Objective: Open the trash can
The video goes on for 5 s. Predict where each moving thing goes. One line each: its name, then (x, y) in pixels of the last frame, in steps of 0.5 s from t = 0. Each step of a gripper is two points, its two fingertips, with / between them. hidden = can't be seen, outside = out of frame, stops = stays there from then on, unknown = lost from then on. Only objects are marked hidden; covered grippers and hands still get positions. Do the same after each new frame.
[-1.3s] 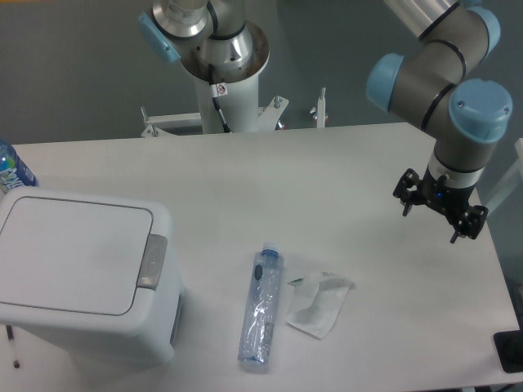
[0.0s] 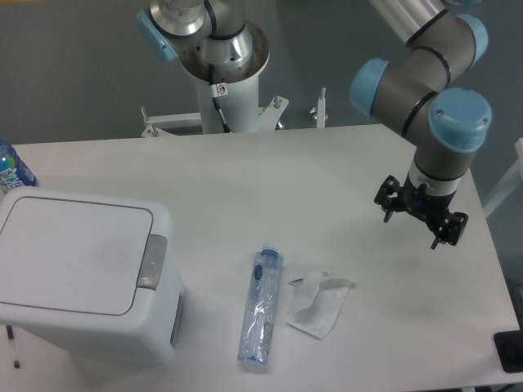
white trash can lid: (74, 255) (74, 255) (74, 255) (74, 255) (74, 255) (74, 255) (74, 255) (74, 255) (74, 255) (65, 252) (41, 245)
gripper: (434, 245)/(390, 220) (433, 246)/(386, 228) (424, 256)/(374, 242) (391, 256)/(337, 240) (343, 265)/(285, 249) (267, 275)/(206, 260) (234, 276)/(173, 265) (228, 277)/(168, 266) (221, 277)/(162, 266) (221, 278)/(162, 266) (226, 276)/(167, 266)

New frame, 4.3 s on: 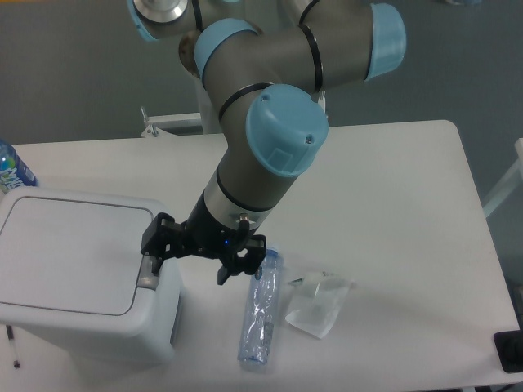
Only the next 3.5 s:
white trash can lid: (74, 255) (49, 248) (25, 241) (11, 237) stops
gripper: (221, 277)/(162, 266) (225, 277)/(166, 266) (226, 276)/(167, 265) (232, 273)/(169, 260) (312, 264)/(254, 251) (418, 244)/(366, 224) (475, 257)/(427, 233) (483, 256)/(436, 230)

